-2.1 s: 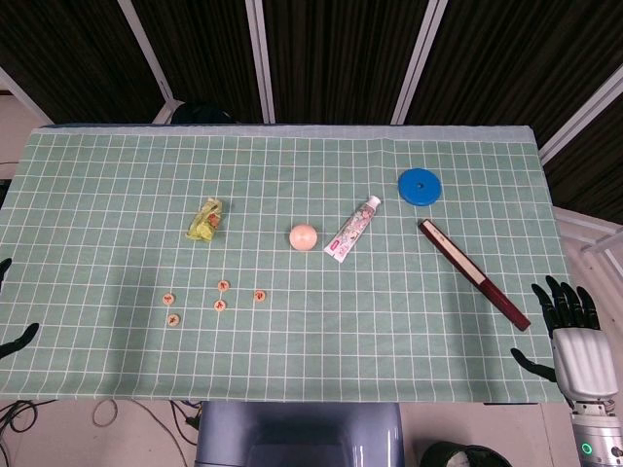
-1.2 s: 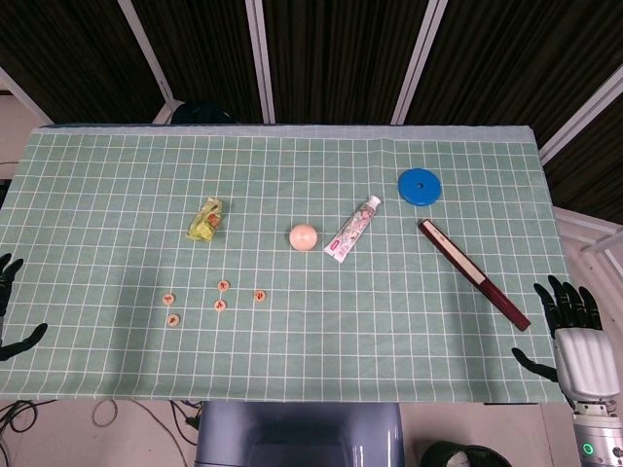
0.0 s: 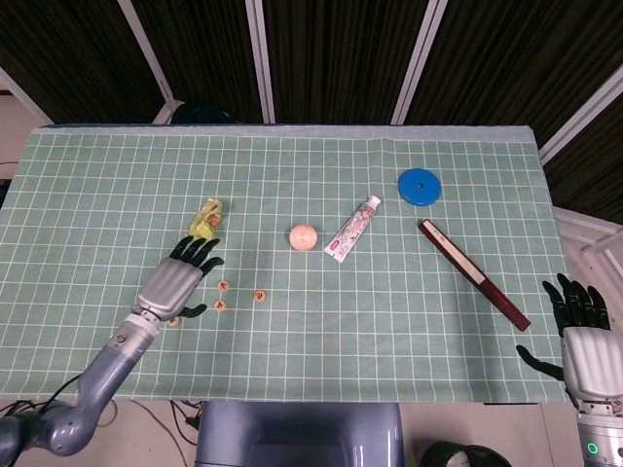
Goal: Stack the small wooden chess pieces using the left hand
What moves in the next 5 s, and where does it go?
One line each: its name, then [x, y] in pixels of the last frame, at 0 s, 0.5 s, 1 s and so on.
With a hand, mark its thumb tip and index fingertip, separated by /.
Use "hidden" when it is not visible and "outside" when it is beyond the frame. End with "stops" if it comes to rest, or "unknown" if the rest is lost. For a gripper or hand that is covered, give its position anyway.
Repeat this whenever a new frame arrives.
round wooden chess piece: [260, 296] [260, 296] [260, 296] [260, 296] [258, 297] [250, 295] [224, 293] [221, 301] stops
left robot hand: [205, 306]/[222, 263] [246, 306]/[260, 275] [252, 307]/[264, 282] [256, 305]/[264, 287] [256, 304]/[261, 291] [248, 302]/[254, 288] [222, 301]/[228, 287] [218, 309]/[225, 294] stops

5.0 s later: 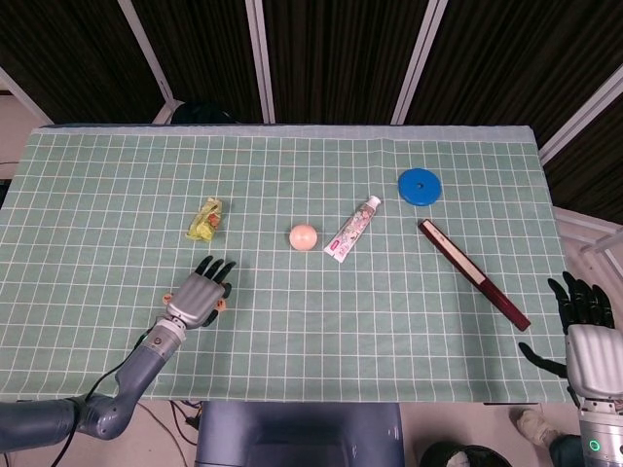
round wooden chess piece: hidden [224, 285] [224, 285] [224, 285] [224, 285] [224, 285] [224, 285] [225, 285] [222, 285] [213, 300] [215, 305]
left robot hand: [216, 311]/[224, 298] [216, 311]/[224, 295] [214, 305]/[227, 282] [213, 294]/[225, 269] [219, 293]/[228, 273] [219, 292]/[227, 275] [219, 292]/[227, 277] [221, 291]/[228, 278] [219, 292]/[226, 278] [209, 307]/[218, 293] [211, 313]/[220, 298]

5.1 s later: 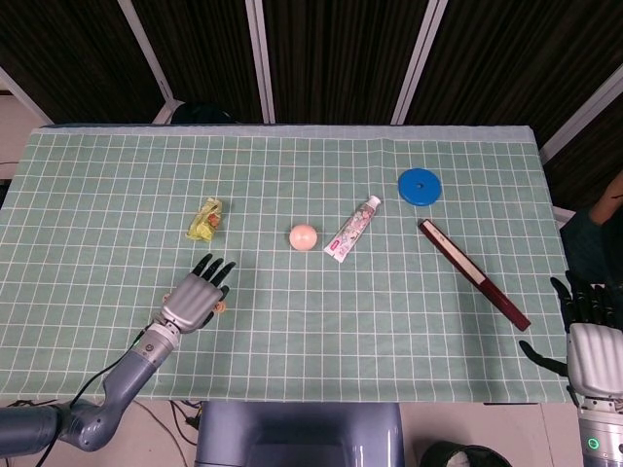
left robot hand: [212, 313]/[221, 299] [214, 313]/[223, 299] [214, 313]/[223, 299] [214, 313]/[223, 298] [215, 314]/[226, 296] [201, 315]/[213, 294] [175, 321]/[187, 300] [166, 327]/[176, 309] [168, 329]/[176, 313] stops

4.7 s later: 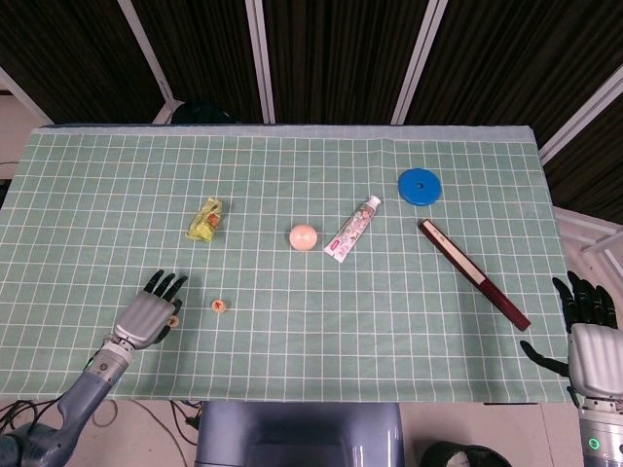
round wooden chess piece: [173, 322] [174, 321] [190, 310] [205, 303] [213, 302] stops
left robot hand: [169, 328]/[175, 314] [169, 327]/[176, 314] [185, 316]/[192, 302] [200, 309]/[208, 295] [208, 309]/[217, 295] [211, 310]/[219, 296] [212, 311]/[221, 296] [191, 304]/[199, 283] [172, 300]/[180, 282] [168, 307]/[175, 287] [166, 309]/[172, 290]

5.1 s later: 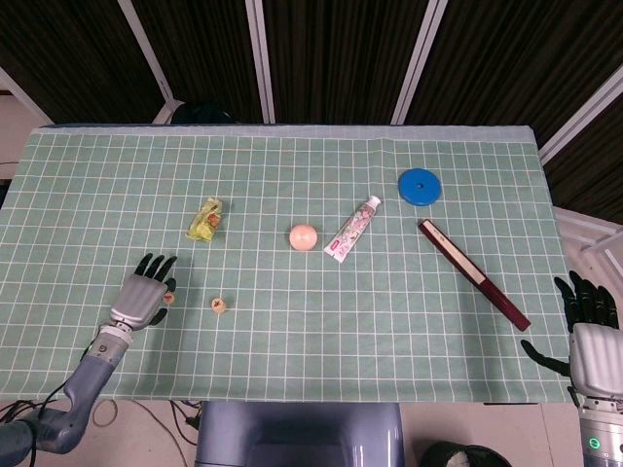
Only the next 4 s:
round wooden chess piece: [168, 299] [168, 301] [167, 303] [178, 302] [202, 300] [215, 300] stops
left robot hand: [165, 309]/[171, 291] [166, 309]/[171, 294] [165, 309]/[170, 296] [177, 308]/[182, 295] [201, 306]/[206, 293] [213, 308]/[220, 294] [215, 309]/[222, 295] [208, 306]/[220, 283] [148, 299]/[154, 253]

